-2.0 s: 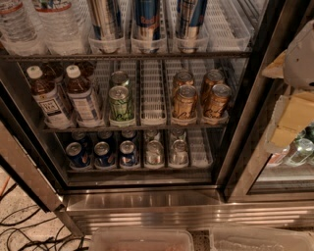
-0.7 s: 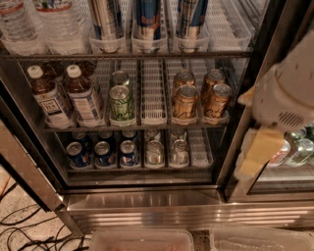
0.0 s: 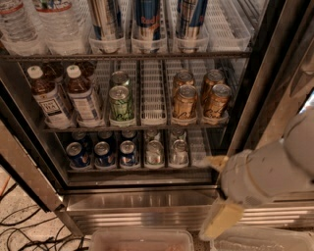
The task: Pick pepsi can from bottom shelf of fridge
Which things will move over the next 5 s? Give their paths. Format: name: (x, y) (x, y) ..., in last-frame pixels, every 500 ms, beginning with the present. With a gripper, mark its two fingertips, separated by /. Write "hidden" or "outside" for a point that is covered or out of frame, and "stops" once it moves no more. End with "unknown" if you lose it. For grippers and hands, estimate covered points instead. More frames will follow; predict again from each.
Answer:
robot gripper: (196, 163)/(201, 238) (174, 159)/(168, 228) (157, 152)/(142, 218) (159, 150)/(139, 213) (158, 158)/(132, 222) (138, 156)/(110, 215) (128, 152)/(92, 206) (128, 154)/(90, 202) (125, 158)/(85, 204) (119, 165)/(79, 210) (114, 172)/(72, 216)

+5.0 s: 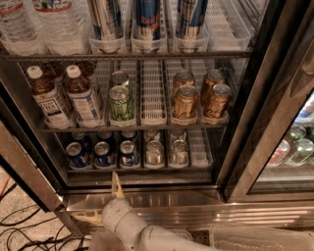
robot gripper: (114, 172)/(72, 216) (109, 171)/(65, 212) (104, 168)/(59, 209) (103, 165)/(58, 203) (104, 164)/(58, 200) (102, 164)/(60, 197) (97, 165)/(63, 191) (93, 165)/(66, 186) (93, 162)/(64, 185) (91, 158)/(62, 181) (88, 152)/(60, 175)

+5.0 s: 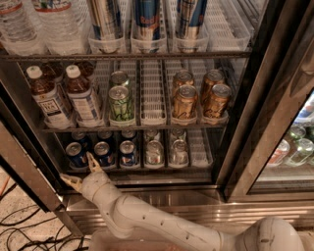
blue Pepsi can: (78, 155) (78, 155) (77, 155) (77, 156) (77, 157) (74, 159) (68, 164) (62, 170) (68, 177) (81, 184) (90, 189)
robot gripper: (88, 152)/(60, 175) (87, 149)/(59, 171) (85, 146)/(57, 169) (85, 146)/(60, 166) (85, 146)/(63, 163) (82, 148)/(62, 164) (74, 151)/(56, 172) (66, 155)/(50, 180) (69, 164)/(54, 190) (82, 171)/(68, 198) (93, 175)/(78, 204)

